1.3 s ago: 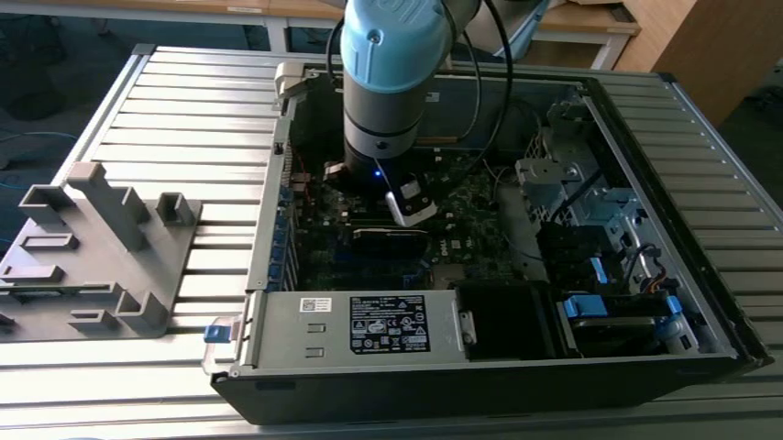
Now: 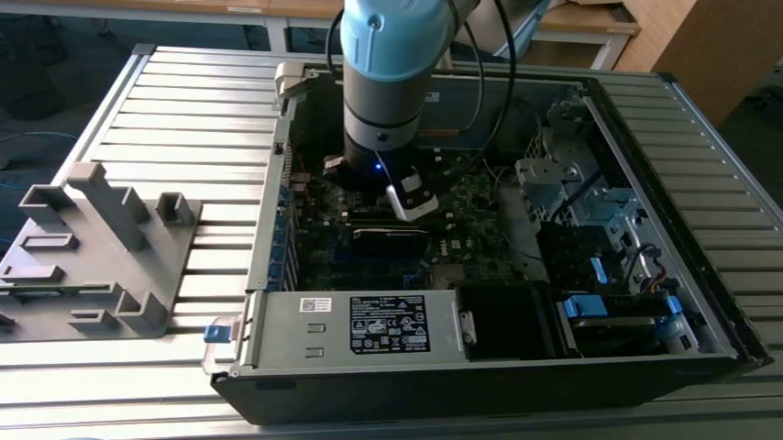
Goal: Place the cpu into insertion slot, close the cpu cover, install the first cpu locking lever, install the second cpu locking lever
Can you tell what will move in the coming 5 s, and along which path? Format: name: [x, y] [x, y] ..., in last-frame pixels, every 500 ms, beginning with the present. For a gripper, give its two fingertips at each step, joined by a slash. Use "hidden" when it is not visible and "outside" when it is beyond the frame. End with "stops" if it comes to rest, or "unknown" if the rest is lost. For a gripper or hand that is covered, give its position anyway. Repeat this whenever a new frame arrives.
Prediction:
metal cpu socket cover: hidden hidden [377, 188] [377, 188] [377, 188] [379, 188] [381, 187] [384, 187] [387, 187] [394, 188] [400, 188]
gripper: [377, 201]/[377, 201] [377, 198]/[377, 198] [377, 198]/[377, 198] [378, 204]/[378, 204] [380, 204]/[380, 204] [387, 204]/[387, 204] [391, 201]/[391, 201] [391, 190]/[391, 190] [392, 189]/[392, 189] [397, 189]/[397, 189] [402, 188]/[402, 188]

